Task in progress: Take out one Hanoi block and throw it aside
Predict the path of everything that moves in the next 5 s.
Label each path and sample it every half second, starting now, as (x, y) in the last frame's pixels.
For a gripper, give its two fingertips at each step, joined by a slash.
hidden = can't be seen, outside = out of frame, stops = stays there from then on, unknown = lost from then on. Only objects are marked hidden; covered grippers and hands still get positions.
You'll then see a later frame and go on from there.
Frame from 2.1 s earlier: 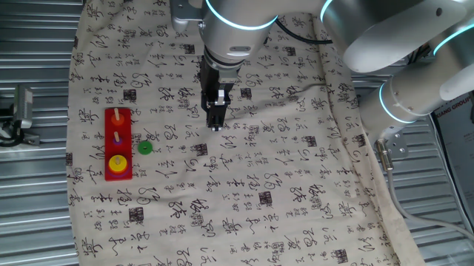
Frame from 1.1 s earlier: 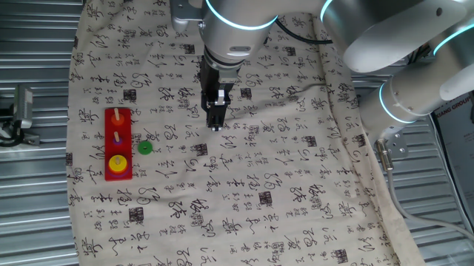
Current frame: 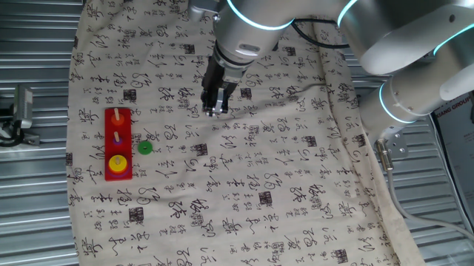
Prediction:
gripper: (205, 114)/(205, 102) (205, 108)/(205, 108) (205, 108)/(205, 108) (205, 108)/(205, 108) (203, 112)/(203, 112) (193, 116)/(193, 116) (184, 124)/(184, 124) (181, 136)/(181, 136) (174, 141)/(174, 141) (168, 142)/(168, 142) (162, 146)/(162, 146)

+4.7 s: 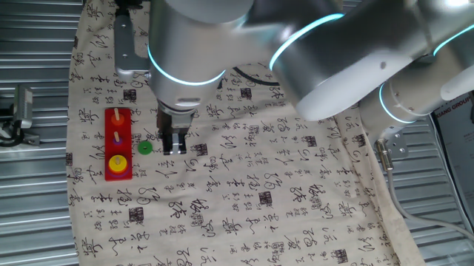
gripper: (166, 143)/(166, 143) (161, 146)/(161, 146) (154, 148)/(154, 148) stops

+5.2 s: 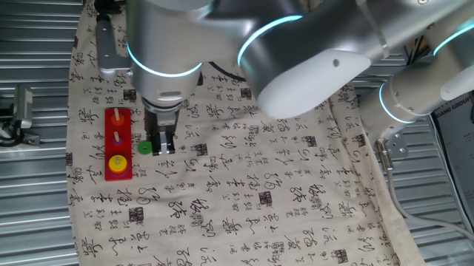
gripper: (156, 147)/(156, 147) (155, 148)/(155, 148) (155, 147)/(155, 147) (152, 151)/(152, 151) (144, 151)/(144, 151) (134, 151)/(134, 151) (126, 153)/(126, 153) (118, 156)/(118, 156) (119, 157)/(119, 154) (119, 161)/(118, 150) (117, 164)/(116, 147)

